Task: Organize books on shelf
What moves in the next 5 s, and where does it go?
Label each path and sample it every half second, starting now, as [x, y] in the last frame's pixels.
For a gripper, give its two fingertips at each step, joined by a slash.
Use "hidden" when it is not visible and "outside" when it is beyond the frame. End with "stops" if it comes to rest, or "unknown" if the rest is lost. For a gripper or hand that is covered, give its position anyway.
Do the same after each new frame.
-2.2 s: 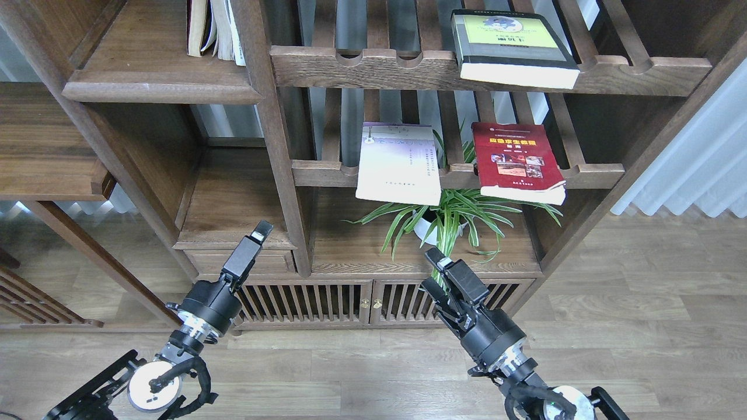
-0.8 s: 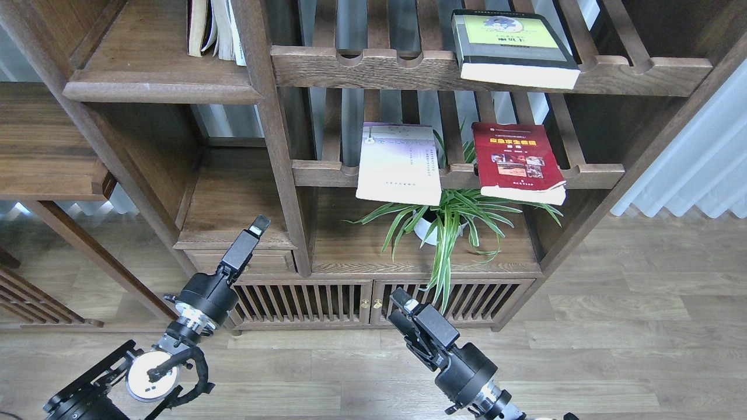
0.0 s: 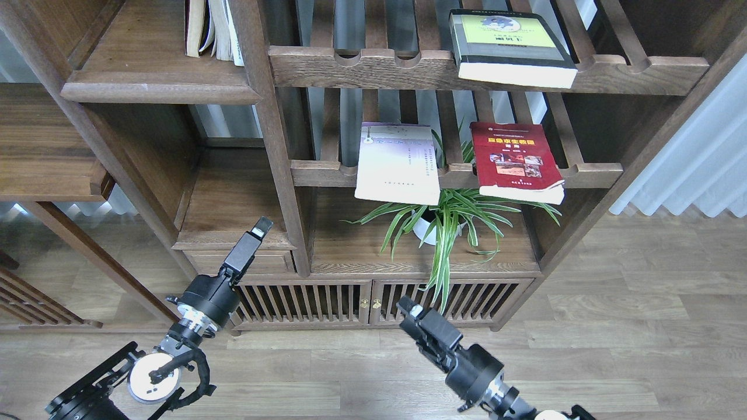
red book: [517, 162] [517, 162] [517, 162] [517, 162] [517, 162] [517, 162] [517, 162] [518, 161] [520, 157] [529, 147] [568, 195]
robot's left gripper: [245, 218]/[287, 247] [246, 221]/[288, 250] [241, 226]/[284, 254] [237, 232]/[278, 260] [233, 233]/[274, 261] [229, 234]/[270, 261] [227, 233]/[269, 260] [225, 233]/[267, 260] [221, 233]/[263, 260] stops
robot's right gripper: [419, 291]/[384, 327] [435, 272]/[398, 304] [446, 262]/[407, 290] [493, 224]/[449, 241] [527, 197]/[479, 204] [523, 193]/[476, 200] [532, 193]/[489, 195] [524, 182]/[491, 184] [506, 172]/[503, 173] [515, 161]/[515, 161] [566, 218]/[566, 218]

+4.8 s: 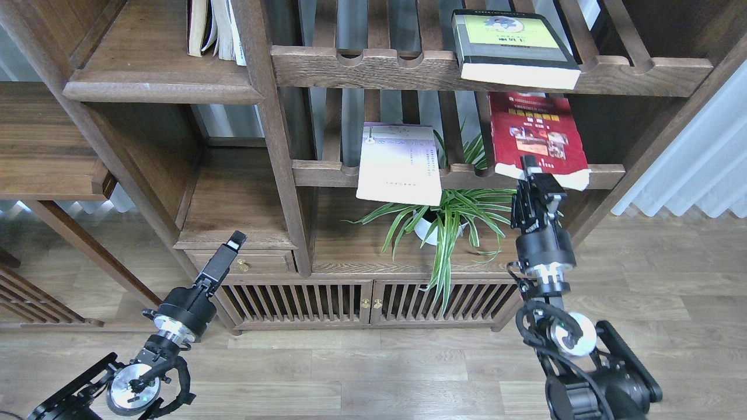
red book: [538, 138] [608, 273] [525, 307] [434, 298] [402, 310] [372, 326] [351, 343] [343, 349] [336, 352] [319, 355] [230, 323]
robot's left gripper: [218, 234]/[260, 261] [219, 240]/[261, 267] [245, 275]/[282, 305] [259, 279]/[297, 310] [268, 295]/[306, 326] [290, 312]/[328, 341] [290, 326]/[328, 350] [308, 342]/[311, 343] [312, 345]/[313, 345] [296, 341]/[297, 342] [201, 300]/[202, 302]
robot's right gripper: [534, 173]/[534, 173] [611, 286]/[611, 286] [532, 331]/[531, 331] [443, 320]/[443, 320] [409, 319]/[409, 319] [381, 345]/[380, 345] [366, 365]/[365, 365] [362, 375]/[361, 376] [367, 374]/[356, 380] [406, 390]/[365, 414] [419, 394]/[379, 418]

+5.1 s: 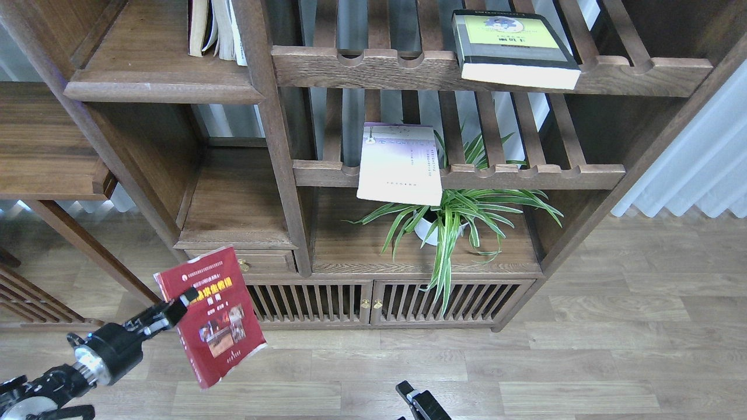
red book: [211, 316] [207, 291] [160, 213] [130, 124] [130, 57] [117, 24] [82, 9] [118, 7] [133, 6] [132, 6] [124, 4]
robot's left gripper: [195, 291]/[197, 293] [190, 266]/[191, 268] [127, 182]/[129, 183] [109, 114]/[112, 115] outside/[68, 2] outside outside outside outside outside outside

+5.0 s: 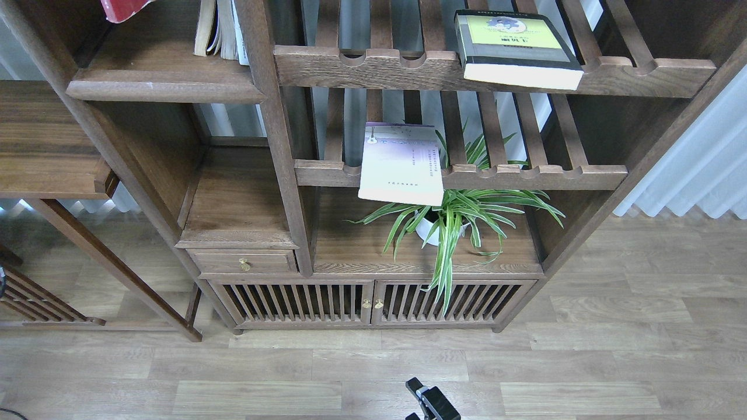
red book: [124, 3] hidden hidden [181, 1] [176, 1] [187, 3] [189, 3] hidden hidden hidden hidden
robot's right gripper: [428, 385]/[389, 410] [432, 359]/[392, 381] [433, 357]/[394, 378] [441, 356]/[401, 378] [442, 351]/[402, 372] [450, 346]/[410, 365] stops

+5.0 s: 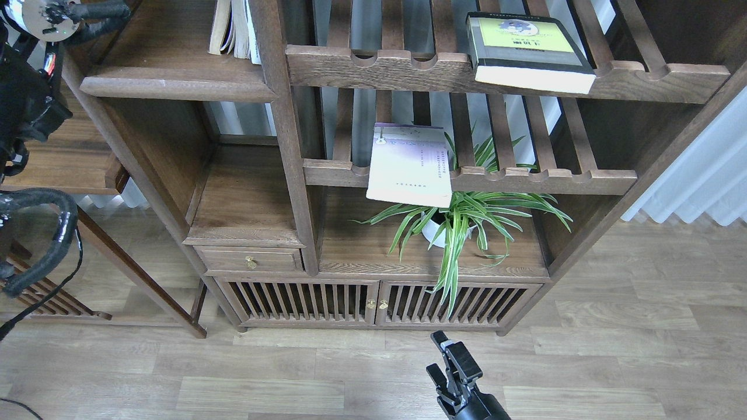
red book: hidden hidden hidden hidden [186, 18] [198, 26] [191, 27] [183, 28] stops
robot's left gripper: outside outside outside outside outside outside outside [184, 47]/[220, 105] [184, 161]/[224, 203] [135, 245]/[180, 276] [90, 264]/[141, 290]
robot's right gripper: [454, 344]/[412, 361] [461, 336]/[419, 352] [465, 329]/[423, 344] [466, 332]/[424, 347] [467, 331]/[425, 347] [470, 331]/[428, 346] [480, 323]/[439, 339] [471, 275]/[429, 294] [464, 280]/[423, 299] [423, 256]/[382, 277] [404, 197]/[360, 222]

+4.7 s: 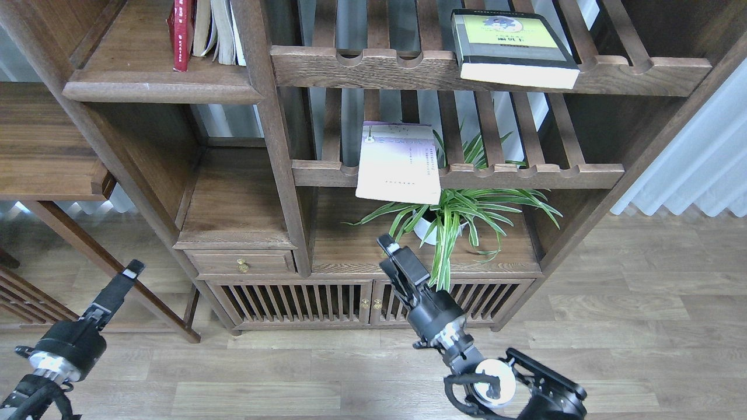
white and lavender book: [399, 163] [399, 160] [399, 160] [399, 161] [400, 160] [378, 194] [356, 229] [329, 278] [302, 322] [291, 342] [226, 318]
robot's left gripper: [106, 263]/[154, 291] [94, 266]/[144, 292] [85, 266]/[137, 292] [87, 266]/[138, 292] [85, 265]/[137, 291] [80, 266]/[132, 291] [105, 292]/[158, 307] [155, 268]/[202, 288] [209, 294]/[246, 319] [266, 319]/[273, 325] [255, 315]/[257, 317]
robot's right gripper: [400, 228]/[359, 255] [406, 167]/[361, 192] [402, 184]/[360, 209] [406, 187]/[364, 212] [403, 166]/[393, 171] [384, 170]/[383, 170] [353, 251]/[352, 251] [330, 323]/[329, 323] [310, 358]/[309, 359] [304, 374]/[303, 375] [342, 347]/[311, 394]

